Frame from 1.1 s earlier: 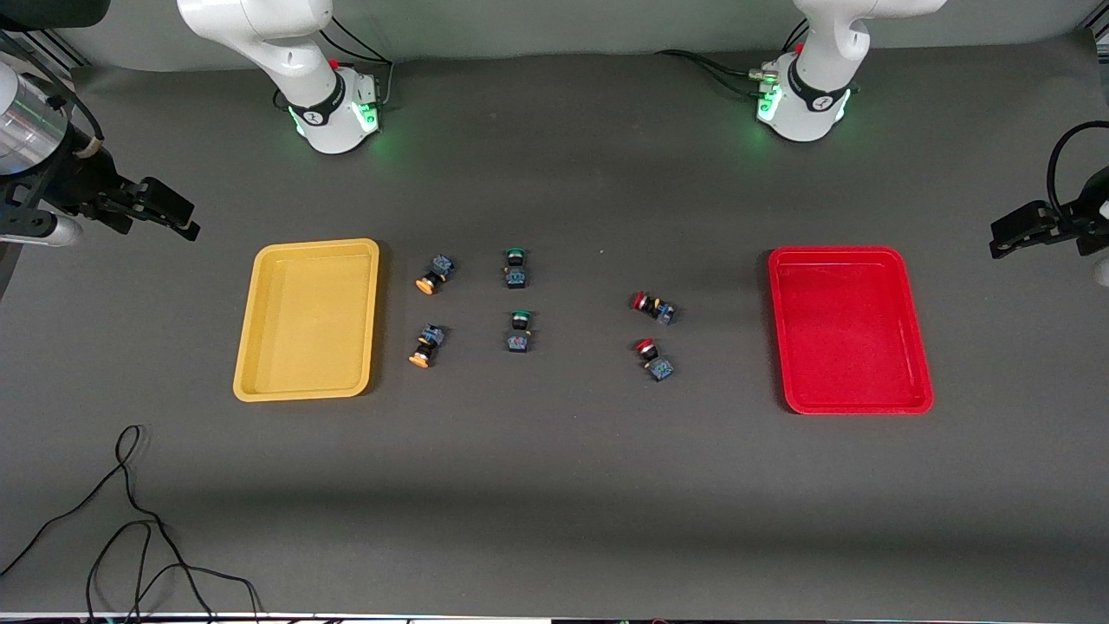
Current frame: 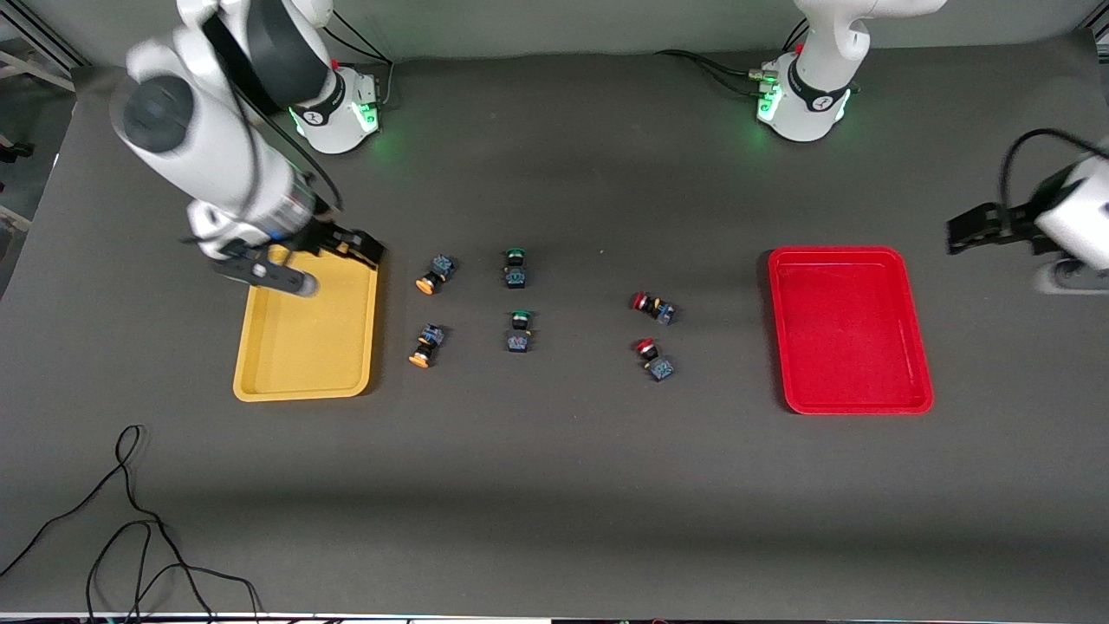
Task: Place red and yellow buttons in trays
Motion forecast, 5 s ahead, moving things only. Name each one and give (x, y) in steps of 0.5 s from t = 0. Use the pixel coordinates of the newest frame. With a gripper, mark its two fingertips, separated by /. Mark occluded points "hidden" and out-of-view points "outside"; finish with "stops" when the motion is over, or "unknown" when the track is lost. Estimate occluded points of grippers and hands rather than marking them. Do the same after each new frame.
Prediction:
yellow push button: (435, 274) (435, 274) (435, 274) (435, 274) (434, 274) (412, 272) (332, 256) (292, 262) (305, 277) (313, 284) (314, 284)
red push button: (653, 307) (653, 307) (653, 307) (653, 307) (653, 307) hidden (676, 300) (771, 271) (804, 284) (818, 300) (813, 312)
robot's left gripper: (954, 248)/(1031, 247) (788, 276)/(851, 270) (670, 313)/(718, 295) (637, 315)/(680, 296) (651, 319)/(688, 300) (636, 320)/(668, 301) (667, 318)/(681, 309) (773, 283)/(791, 274) (839, 282)/(856, 276) (804, 308)/(819, 304) (798, 308)/(847, 294)
robot's right gripper: (321, 251)/(374, 264) (383, 260)/(423, 278) (413, 259)/(447, 281) (420, 258)/(453, 280) (431, 267)/(446, 277) (419, 262)/(434, 273) (316, 248)/(333, 259) (289, 258)/(304, 266) (305, 274)/(320, 281) (290, 274)/(323, 291) (288, 278)/(330, 301)

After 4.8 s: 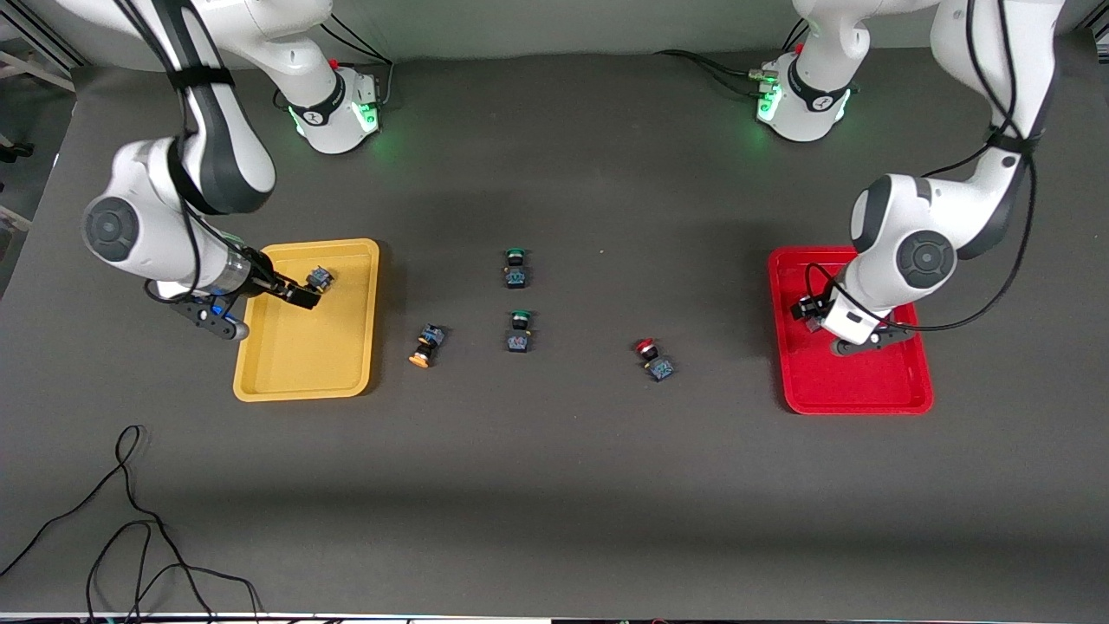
yellow push button: (426, 345) (426, 345) (426, 345) (426, 345) (415, 345) (319, 306) (273, 309) (289, 329) (306, 342) (314, 345) (315, 345)
red push button: (655, 359) hidden hidden hidden hidden hidden (894, 295) (866, 303) (850, 309) stops
robot's left gripper: (802, 314)/(837, 303) (719, 311)/(768, 288) (633, 378)/(674, 354) (641, 383)/(676, 365) (650, 376)/(668, 368) (742, 332)/(765, 323) (882, 311)/(906, 305) (843, 318)/(865, 314) (870, 309)/(922, 298) (904, 274)/(973, 264) (958, 272)/(1033, 274)
robot's right gripper: (277, 278)/(316, 300) (357, 291)/(400, 314) (406, 324)/(443, 346) (418, 328)/(446, 345) (419, 334)/(432, 342) (325, 289)/(340, 298) (264, 299)/(276, 306) (298, 324)/(310, 331) (306, 334)/(318, 340) (303, 337)/(321, 347) (253, 321)/(291, 338)

